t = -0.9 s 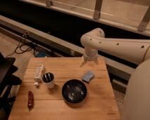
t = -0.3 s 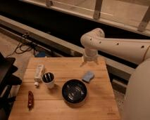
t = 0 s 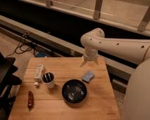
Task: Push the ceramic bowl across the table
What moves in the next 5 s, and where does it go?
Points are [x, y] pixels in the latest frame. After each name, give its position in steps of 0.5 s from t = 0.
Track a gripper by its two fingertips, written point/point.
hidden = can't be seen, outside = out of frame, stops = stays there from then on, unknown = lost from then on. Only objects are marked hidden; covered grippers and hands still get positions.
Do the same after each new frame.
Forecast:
robot's right gripper: [82, 67]/[97, 65] [82, 67]/[97, 65] [82, 67]/[96, 65] [85, 67]/[94, 66] [90, 69]/[92, 69] [91, 73]/[92, 73] [93, 78]/[94, 78] [93, 81]/[95, 81] [93, 84]/[94, 84] [92, 86]/[93, 86] [91, 88]/[92, 88]

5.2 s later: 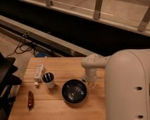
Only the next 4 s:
black ceramic bowl: [75, 92] [72, 93] [67, 95] [61, 97] [60, 97] [58, 98] [56, 99] stops
robot's right gripper: [91, 89]/[92, 89] [87, 90]/[88, 90] [82, 91]/[84, 91] [77, 92]/[78, 92] [74, 93]/[76, 93] [71, 93]/[75, 93] [71, 94]/[73, 93] [71, 94]/[73, 93] [70, 94]/[72, 93]

